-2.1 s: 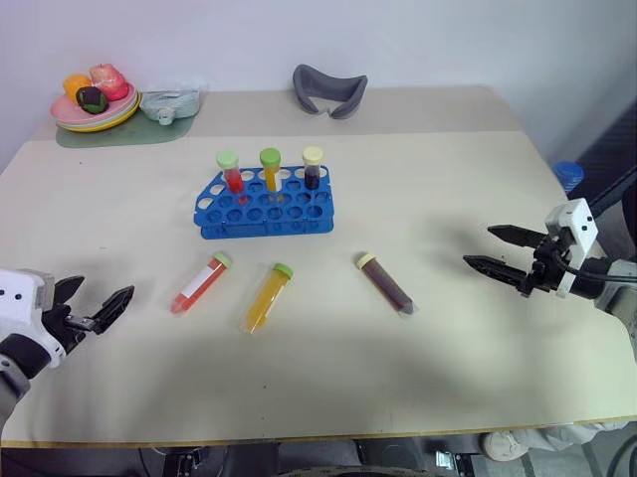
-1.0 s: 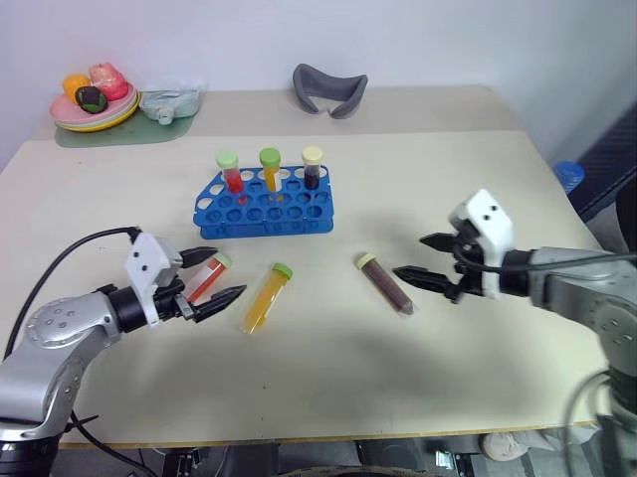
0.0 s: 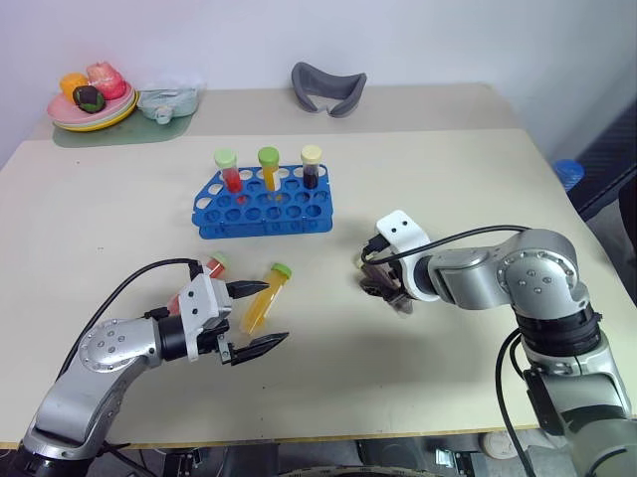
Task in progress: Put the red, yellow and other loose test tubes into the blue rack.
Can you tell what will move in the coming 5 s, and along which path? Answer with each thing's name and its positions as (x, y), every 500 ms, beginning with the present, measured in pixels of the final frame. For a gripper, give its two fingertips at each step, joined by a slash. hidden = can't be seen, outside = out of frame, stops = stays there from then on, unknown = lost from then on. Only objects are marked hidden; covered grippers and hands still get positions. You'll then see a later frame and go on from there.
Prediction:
dark liquid test tube with cream cap: (385, 284) (386, 284) (389, 281) (365, 259) (307, 188) (302, 172) (307, 178) (309, 179) (311, 186) (313, 197) (315, 200)
left gripper: (270, 285)/(290, 333) (271, 285)/(291, 332) (270, 280)/(291, 327) (256, 257)/(282, 299) (206, 215)/(247, 239) (200, 212)/(243, 233) (211, 217)/(253, 240) (212, 220)/(254, 244) (213, 222)/(254, 245) (212, 222)/(253, 245) (207, 214)/(247, 238)
right gripper: (361, 286)/(390, 266) (362, 283)/(392, 265) (370, 278)/(391, 265) (349, 256)/(369, 245) (289, 181)/(312, 171) (283, 160)/(308, 154) (289, 165)/(314, 159) (293, 166)/(317, 161) (293, 171)/(320, 163) (287, 173)/(325, 155) (307, 177)/(348, 148)

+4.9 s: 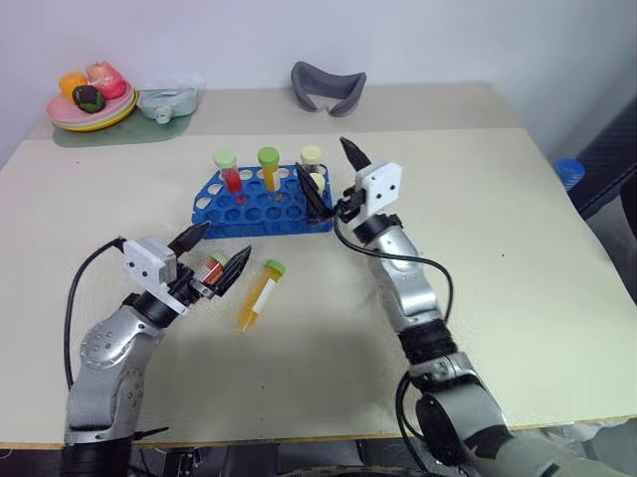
dark liquid test tube with cream cap: (315, 200) (315, 200) (315, 200) (318, 200) (320, 200) (320, 200) (320, 200) (320, 200) (322, 200) (325, 200) (328, 200)
yellow test tube with green cap: (260, 295) (262, 295) (262, 295) (265, 294) (266, 294) (263, 293) (256, 290) (248, 287) (244, 268) (243, 224) (241, 181)
red test tube with pale green cap: (198, 283) (201, 282) (202, 282) (205, 280) (207, 279) (207, 279) (207, 279) (207, 279) (208, 279) stops
left gripper: (211, 221)/(251, 245) (204, 201)/(245, 226) (249, 237)/(288, 265) (249, 255)/(291, 282) (251, 267)/(292, 289) (254, 273)/(283, 286) (252, 273)/(275, 283) (246, 271)/(265, 280) (240, 252)/(259, 259) (232, 206)/(255, 209) (223, 159)/(252, 158)
right gripper: (296, 162)/(340, 137) (344, 240)/(371, 196) (363, 309)/(373, 259) (369, 316)/(378, 265) (373, 322)/(380, 270) (372, 321)/(380, 269) (370, 318)/(378, 266) (367, 315)/(375, 263) (363, 313)/(372, 260) (358, 310)/(367, 258) (353, 308)/(363, 256)

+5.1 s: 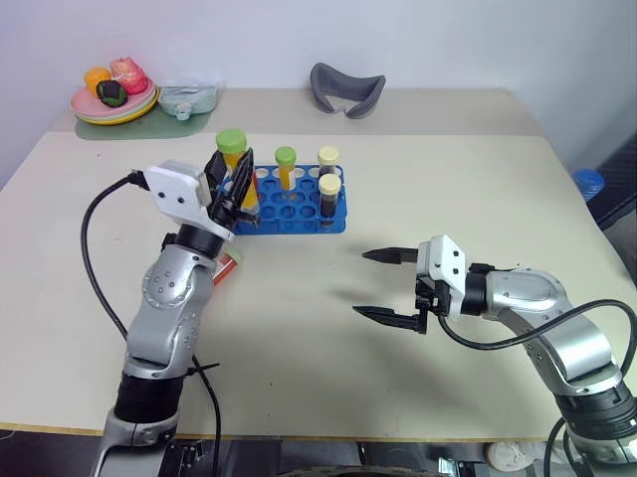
yellow test tube with green cap: (241, 172) (277, 182) (285, 180) (285, 181) (287, 186) (288, 195) (286, 201) (286, 202) (282, 202) stops
left gripper: (221, 150)/(251, 148) (262, 164)/(289, 166) (273, 163)/(298, 165) (273, 167)/(297, 168) (275, 171)/(300, 173) (273, 172)/(303, 179) (263, 164)/(305, 181) (220, 139)/(270, 163) (206, 175)/(250, 203) (194, 234)/(234, 263) (190, 262)/(228, 290)
right gripper: (352, 307)/(362, 255) (350, 304)/(361, 253) (350, 306)/(363, 256) (350, 306)/(363, 256) (348, 303)/(361, 254) (346, 297)/(361, 248) (344, 285)/(362, 238) (350, 292)/(367, 246) (362, 308)/(373, 259) (365, 317)/(372, 266) (362, 319)/(369, 268)

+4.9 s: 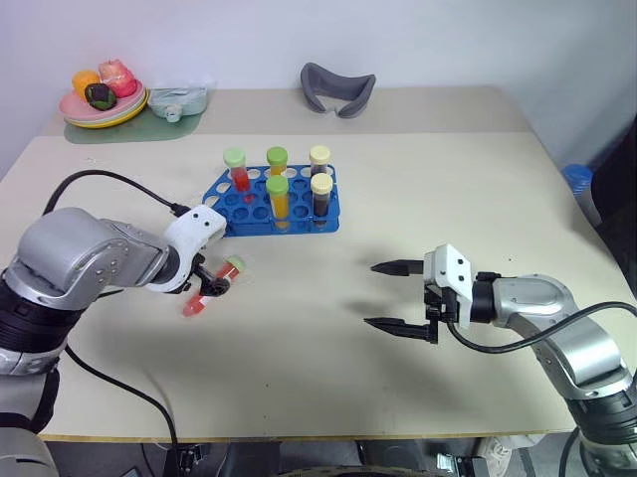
red test tube with pale green cap: (214, 286) (214, 286) (211, 285) (196, 226) (201, 153) (229, 174) (233, 182) (226, 186) (234, 192) (236, 203) (236, 203)
left gripper: (189, 260)/(227, 288) (194, 268)/(230, 295) (202, 277)/(220, 288) (185, 219)/(209, 227) (187, 147)/(216, 151) (218, 167)/(242, 171) (222, 177)/(245, 180) (216, 183)/(239, 183) (224, 192)/(247, 190) (207, 179)/(254, 189) (162, 178)/(213, 193)
right gripper: (363, 319)/(370, 268) (357, 320)/(364, 268) (356, 317)/(364, 266) (352, 311)/(361, 259) (345, 297)/(358, 247) (342, 285)/(359, 238) (341, 285)/(358, 237) (341, 284)/(358, 237) (341, 285)/(359, 238) (343, 287)/(361, 240) (364, 287)/(381, 241)

